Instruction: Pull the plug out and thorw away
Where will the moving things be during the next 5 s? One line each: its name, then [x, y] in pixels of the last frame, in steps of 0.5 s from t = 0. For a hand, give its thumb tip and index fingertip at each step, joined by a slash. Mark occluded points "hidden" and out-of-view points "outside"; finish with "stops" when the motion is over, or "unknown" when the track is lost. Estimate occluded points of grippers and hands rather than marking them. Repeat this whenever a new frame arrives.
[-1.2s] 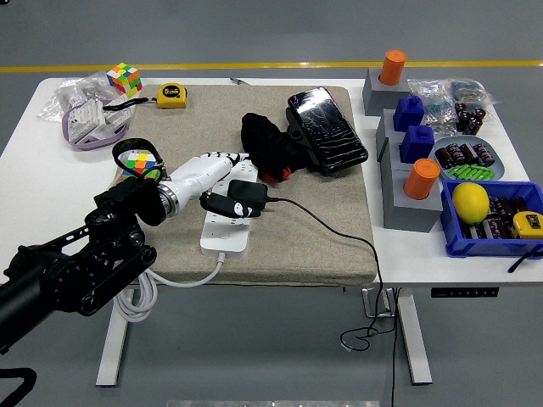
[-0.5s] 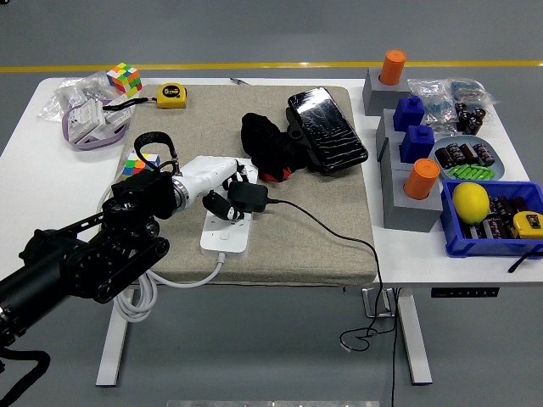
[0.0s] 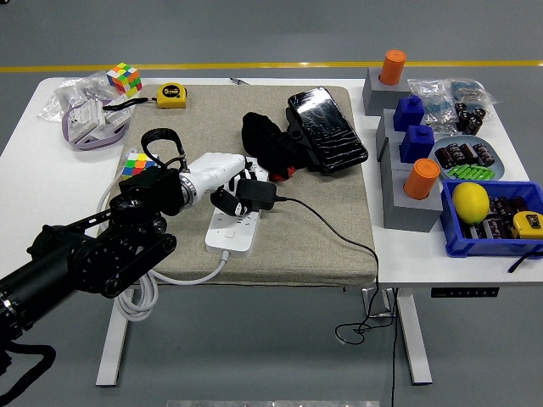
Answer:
black power adapter plug: [256, 194] [287, 194] [311, 214] [318, 226] [323, 226] stops
white and black robot hand: [249, 211]/[255, 179] [277, 210]/[284, 178] [300, 228]/[309, 197] [303, 241]/[314, 201] [304, 234]/[311, 176] [275, 241]/[283, 196] [229, 255]/[239, 232] [219, 257]/[230, 236] [218, 260]/[231, 233] [218, 263]/[233, 232] [222, 256]/[237, 225]

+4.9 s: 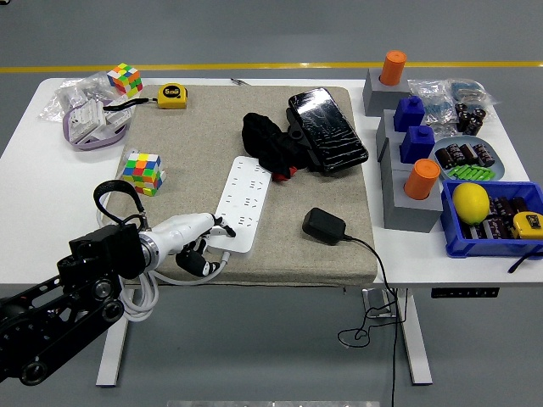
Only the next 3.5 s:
white and black robot hand: [219, 265]/[234, 236] [232, 217]/[246, 184] [230, 184]/[224, 144] [228, 186]/[206, 141] [222, 193]/[201, 144] [222, 195]/[201, 145] stops

